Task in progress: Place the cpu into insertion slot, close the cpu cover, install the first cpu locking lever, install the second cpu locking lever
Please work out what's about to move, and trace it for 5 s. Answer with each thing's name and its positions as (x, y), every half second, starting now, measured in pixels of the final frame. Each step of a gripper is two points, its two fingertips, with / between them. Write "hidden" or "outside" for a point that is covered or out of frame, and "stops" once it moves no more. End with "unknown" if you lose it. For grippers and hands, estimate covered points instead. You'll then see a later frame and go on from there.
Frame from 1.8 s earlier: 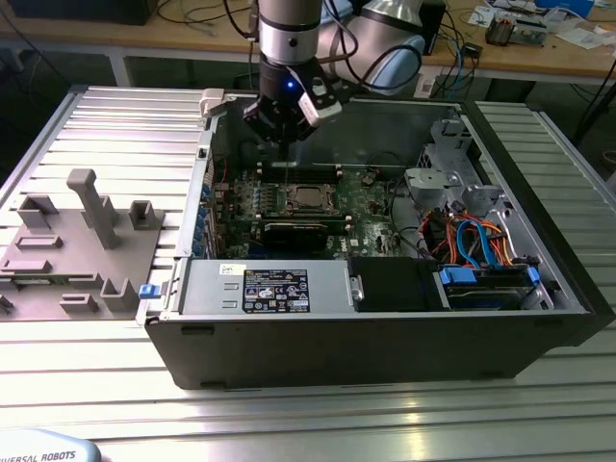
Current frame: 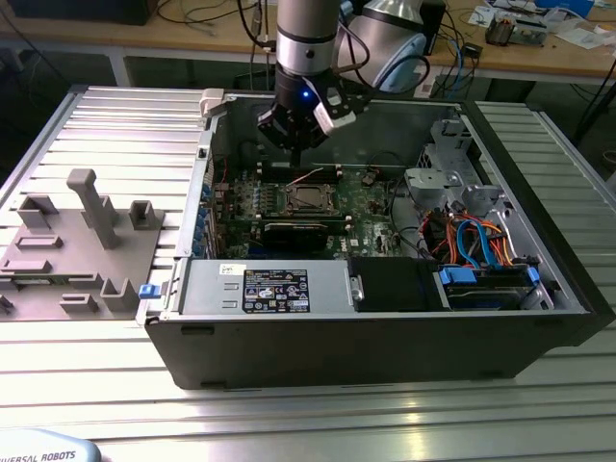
gripper: (295, 164)/(294, 164) (298, 166)/(297, 166) (299, 167)/(299, 167) (300, 168)/(299, 168) (300, 169)/(299, 169) (300, 171)/(300, 171) (300, 172)/(300, 172) stops

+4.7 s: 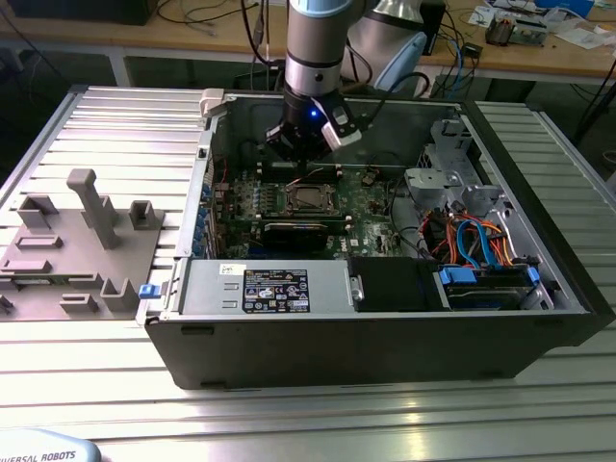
gripper: (300, 175)/(300, 175) (300, 177)/(300, 177) (304, 179)/(303, 179) (306, 181)/(306, 181) (309, 182)/(308, 182) stops

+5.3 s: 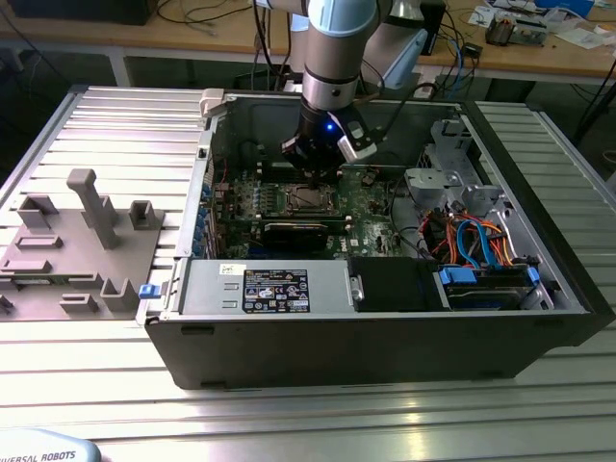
gripper: (313, 184)/(313, 184) (316, 185)/(315, 185) (318, 185)/(318, 185) (319, 185)/(319, 186) (319, 184)/(319, 184) (319, 183)/(319, 183) (319, 181)/(319, 181) (320, 184)/(319, 184) (321, 190)/(320, 190) stops

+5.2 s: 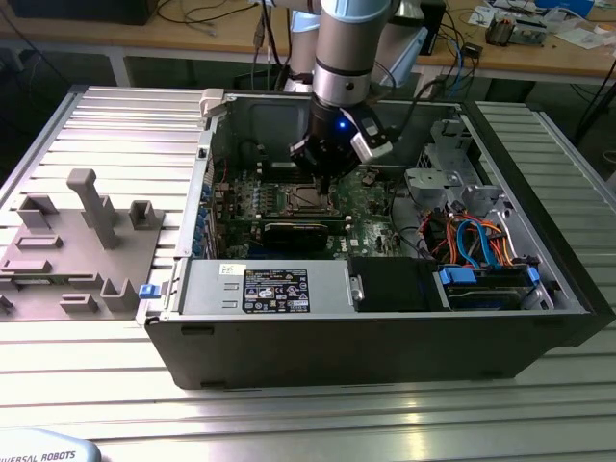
gripper: (323, 192)/(322, 192) (323, 186)/(323, 186) (324, 185)/(323, 185) (324, 185)/(323, 185) (324, 185)/(323, 185) (324, 188)/(324, 188) (325, 194)/(325, 194) (325, 197)/(325, 197) (322, 201)/(322, 201) (316, 202)/(316, 202) (309, 202)/(309, 202)

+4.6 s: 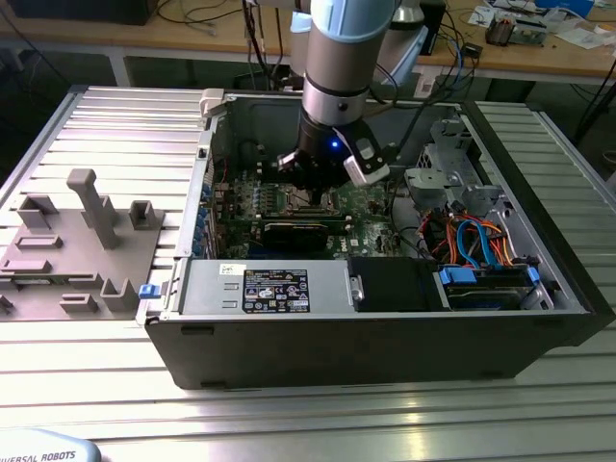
gripper: (315, 201)/(314, 201) (309, 203)/(308, 203) (305, 205)/(305, 205) (303, 201)/(302, 201) (300, 203)/(300, 203) (297, 204)/(297, 204) (293, 208)/(292, 208) (290, 211)/(289, 211) stops

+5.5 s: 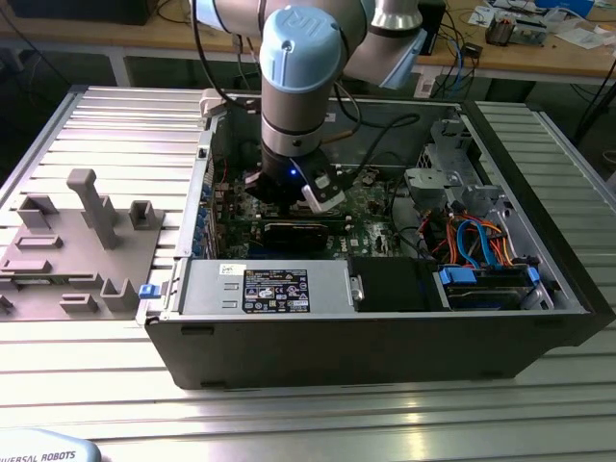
gripper: (284, 211)/(284, 211) (283, 211)/(283, 211) (285, 207)/(285, 207) (296, 206)/(296, 206) (305, 205)/(304, 205) (311, 202)/(311, 202) (311, 200)/(311, 200) (315, 198)/(315, 198) stops

